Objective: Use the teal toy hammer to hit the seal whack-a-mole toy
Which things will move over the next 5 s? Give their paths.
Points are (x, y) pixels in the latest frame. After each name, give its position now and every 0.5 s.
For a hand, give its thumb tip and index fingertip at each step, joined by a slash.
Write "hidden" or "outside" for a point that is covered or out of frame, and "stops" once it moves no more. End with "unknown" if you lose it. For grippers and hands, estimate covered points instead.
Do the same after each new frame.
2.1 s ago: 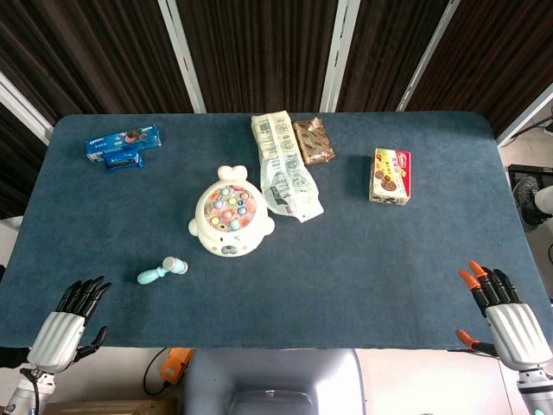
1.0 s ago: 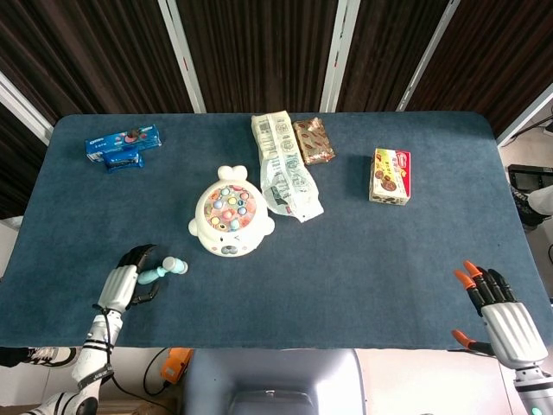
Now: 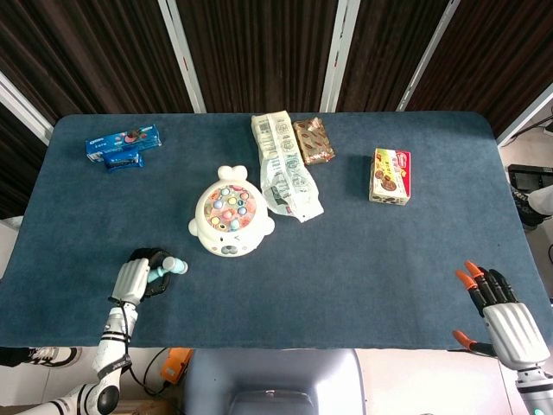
teal toy hammer: (163, 270) (163, 270) (162, 270) (159, 266) (151, 257) (143, 253) (168, 239) (197, 220) (213, 208) stops
left hand: (167, 274)/(169, 254) (167, 274)/(166, 257) (165, 273)/(162, 257) (162, 270)/(158, 254) (153, 262)/(147, 246) (145, 258)/(137, 243) (170, 244)/(164, 228) (198, 225)/(195, 209) (212, 213)/(211, 197) (216, 212)/(214, 196) (217, 214)/(216, 199)
right hand: (454, 332)/(456, 271) (454, 332)/(455, 271) (454, 332)/(456, 271) (454, 332)/(456, 271) (453, 332)/(455, 272) (450, 334)/(451, 273) (450, 333)/(451, 272) (456, 332)/(459, 271) (463, 331)/(468, 270) stops

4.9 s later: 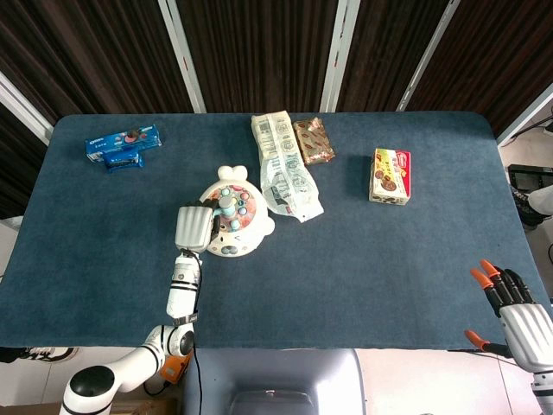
teal toy hammer: (218, 211) (213, 201) (201, 200) (203, 201) (201, 200) (164, 239) (164, 251) (163, 254) (162, 259) (162, 261) (164, 266)
left hand: (218, 215)/(217, 201) (213, 207)/(212, 191) (202, 206)/(200, 190) (203, 207)/(201, 192) (202, 203)/(200, 188) (164, 245)/(162, 227) (164, 256)/(163, 239) (164, 259)/(165, 243) (163, 264)/(166, 246) (164, 266)/(165, 245) (168, 272)/(168, 240)

